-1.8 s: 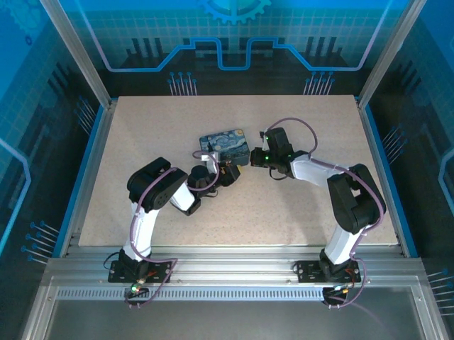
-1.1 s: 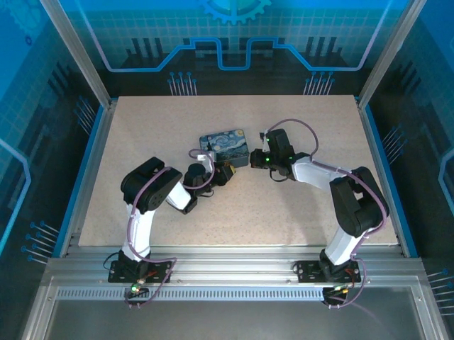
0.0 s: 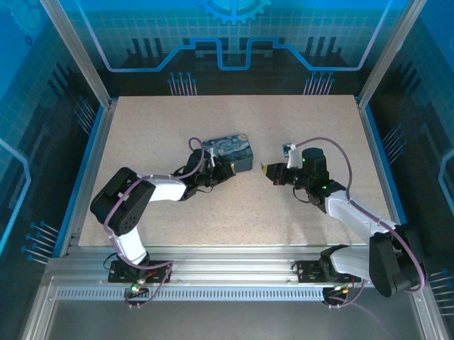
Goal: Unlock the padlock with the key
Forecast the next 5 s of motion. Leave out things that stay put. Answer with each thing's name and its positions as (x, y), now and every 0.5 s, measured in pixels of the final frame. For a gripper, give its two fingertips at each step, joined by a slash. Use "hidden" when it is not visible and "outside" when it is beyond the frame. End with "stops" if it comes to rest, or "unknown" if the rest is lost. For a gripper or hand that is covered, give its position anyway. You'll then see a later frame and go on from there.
small silver key: (262, 165) (259, 174) (253, 182) (249, 182) (246, 180) (244, 178) (244, 178) (244, 179) (243, 178) stops
robot's right gripper: (264, 168)/(265, 168) (261, 176)/(262, 176) (255, 184)/(255, 184) (251, 184)/(251, 184) (246, 181)/(246, 181) stops

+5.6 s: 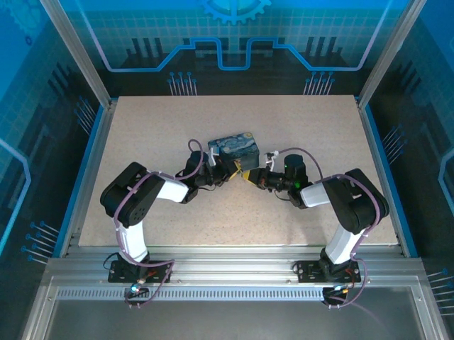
robot's right gripper: (244, 176)/(244, 176) (245, 179)/(245, 179) (244, 177)/(244, 177) (245, 174)/(245, 174) (244, 172)/(244, 173) (242, 171)/(242, 172) (242, 170)/(242, 171) (240, 169)/(240, 169) (239, 169)/(239, 169) (244, 172)/(245, 176) (256, 185)/(261, 188)

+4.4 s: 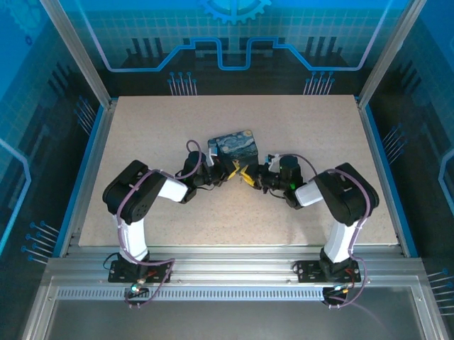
Starry Night tin box: (233, 151) (235, 156) (236, 158) (236, 158) (236, 158) (236, 157) (236, 157) (235, 158) stops
robot's left gripper: (237, 168)/(238, 167) (237, 171)/(238, 170) (239, 172)/(240, 171) (239, 172)/(240, 171) (239, 172)/(240, 171) (239, 172)/(240, 171) (239, 171)/(240, 170) (235, 176)/(238, 174) (227, 180)/(231, 176) (221, 175)/(226, 170) (215, 175)/(222, 169)
robot's right gripper: (242, 171)/(243, 175) (254, 183)/(258, 186) (249, 182)/(257, 182) (241, 181)/(250, 179) (238, 179)/(245, 177) (238, 179)/(245, 177) (241, 178)/(241, 178) (239, 182)/(239, 182) (239, 189)/(239, 189) stops

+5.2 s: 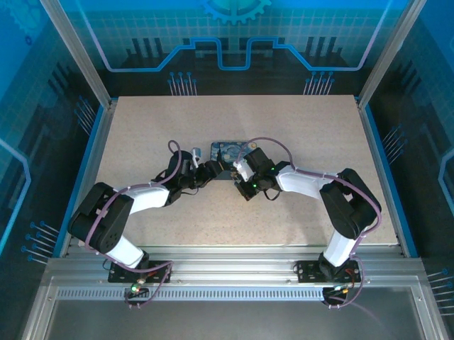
robot's left gripper: (215, 174)/(222, 168) (214, 168)/(222, 162) (211, 175)/(219, 169) (209, 181)/(217, 175) (208, 185)/(217, 179) (207, 189)/(216, 181) (206, 190)/(216, 182) (205, 190)/(216, 182) (204, 193)/(214, 185) (202, 192)/(213, 184) (195, 191)/(205, 182)
robot's right gripper: (241, 190)/(241, 190) (240, 187)/(240, 187) (241, 187)/(241, 187) (240, 188)/(241, 188) (241, 190)/(241, 190) (241, 189)/(241, 189) (238, 189)/(238, 188) (238, 190)/(238, 189) (238, 189)/(238, 188) (235, 186)/(235, 186) (231, 184)/(231, 184)

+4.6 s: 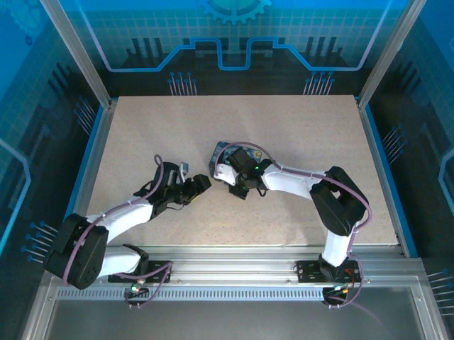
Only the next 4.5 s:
robot's left gripper: (200, 192)/(210, 184) (194, 191)/(205, 181) (193, 184)/(207, 173) (192, 181)/(207, 170) (192, 181)/(207, 170) (192, 184)/(207, 172) (191, 184)/(206, 173) (189, 185)/(204, 174) (170, 171)/(192, 164) (142, 164)/(168, 162)
robot's right gripper: (233, 186)/(233, 186) (232, 184)/(233, 183) (246, 171)/(246, 170) (287, 160)/(288, 160) (301, 173)/(302, 173) (300, 171)/(300, 171) (295, 173)/(296, 173) (291, 159)/(304, 160) (291, 158)/(317, 161) (304, 160)/(331, 161)

